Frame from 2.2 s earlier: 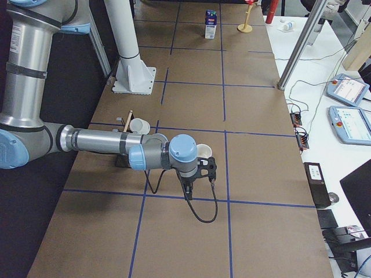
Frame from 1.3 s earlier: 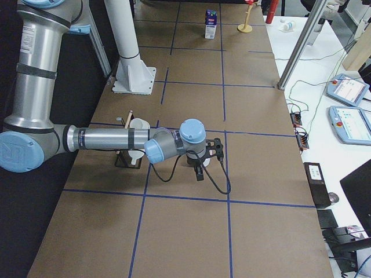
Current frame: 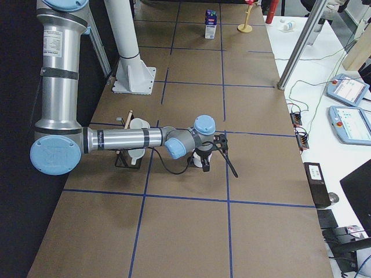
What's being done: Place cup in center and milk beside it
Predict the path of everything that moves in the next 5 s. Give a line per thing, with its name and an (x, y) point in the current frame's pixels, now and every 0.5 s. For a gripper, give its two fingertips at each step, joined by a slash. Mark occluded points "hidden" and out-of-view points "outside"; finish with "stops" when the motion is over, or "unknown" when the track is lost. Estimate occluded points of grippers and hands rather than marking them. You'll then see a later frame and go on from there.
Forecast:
white mug with dark handle: (202, 156) (202, 156) (202, 155) (203, 152) (210, 128) (216, 101) (218, 85) (215, 83) stops
robot's right gripper: (202, 153)/(205, 169) (199, 155)/(203, 170) (202, 158)/(205, 167) (204, 160)/(205, 161) (214, 142)/(214, 142) (220, 106)/(220, 106) (217, 89)/(216, 89) (213, 88)/(213, 89) (213, 87)/(212, 90) (224, 76)/(222, 86) (237, 81)/(236, 93)

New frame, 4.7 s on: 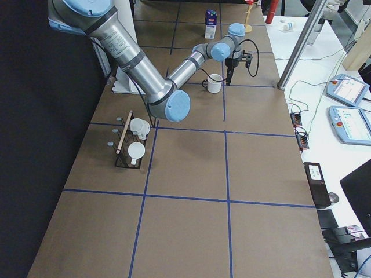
blue and white milk carton: (210, 24) (210, 24) (210, 24) (210, 24) (210, 24) (210, 24) (210, 24) (212, 24) (216, 24) (219, 33) (219, 47)
robot's left gripper: outside outside outside outside outside/(217, 3) (216, 7)/(216, 12) (212, 11)/(212, 16) (211, 14)/(210, 19) (214, 17)/(214, 19) (222, 21)/(222, 24) (223, 43)/(223, 46)
robot's right gripper: (230, 75)/(228, 85) (241, 95)/(242, 108) (225, 135)/(230, 152) (194, 166)/(198, 186) (192, 167)/(195, 187) stops

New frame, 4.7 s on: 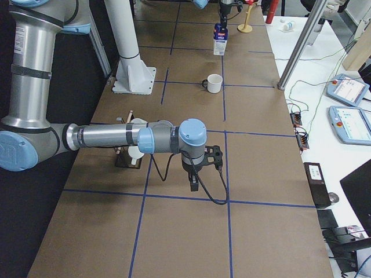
blue and white milk carton: (220, 40) (217, 53) (214, 66) stops
robot's left gripper: (222, 32)/(222, 35) (220, 51)/(220, 54) (216, 59)/(216, 63) (218, 54)/(218, 62) (225, 36)/(225, 43) (227, 12)/(225, 19) outside/(214, 0) outside stops

